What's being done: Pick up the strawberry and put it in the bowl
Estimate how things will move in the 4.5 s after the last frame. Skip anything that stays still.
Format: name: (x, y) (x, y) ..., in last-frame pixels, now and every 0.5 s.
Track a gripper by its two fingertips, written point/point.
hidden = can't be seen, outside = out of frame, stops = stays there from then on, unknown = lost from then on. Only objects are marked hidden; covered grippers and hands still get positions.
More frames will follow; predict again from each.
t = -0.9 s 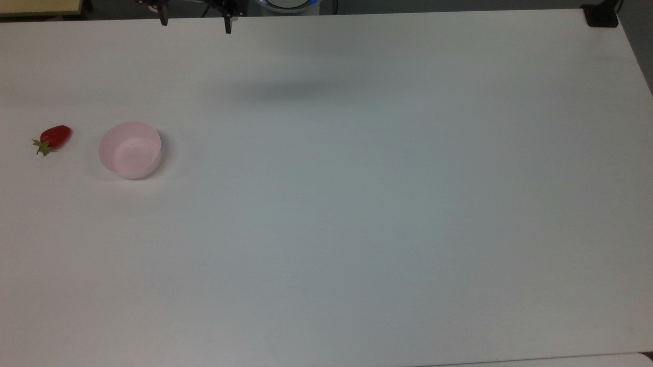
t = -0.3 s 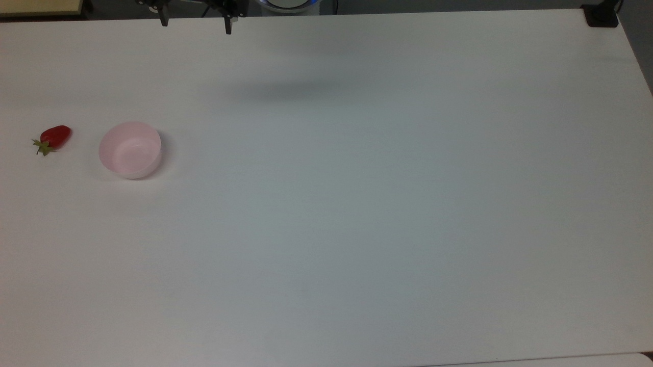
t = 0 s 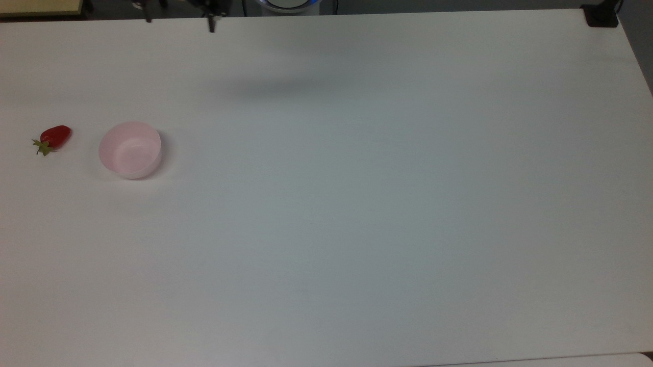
red strawberry: (53, 139) (53, 139) (53, 139) (53, 139) (53, 139) (58, 139) (49, 123) (89, 137) (140, 149) (143, 150)
black robot gripper: (149, 21)/(212, 32) (59, 24)/(113, 43) (13, 57)/(56, 80) (11, 108)/(47, 130) (33, 131)/(67, 151) (46, 140)/(66, 151) (38, 125)/(55, 135) (78, 141)/(96, 151) (97, 137)/(131, 151) (146, 90)/(203, 102)

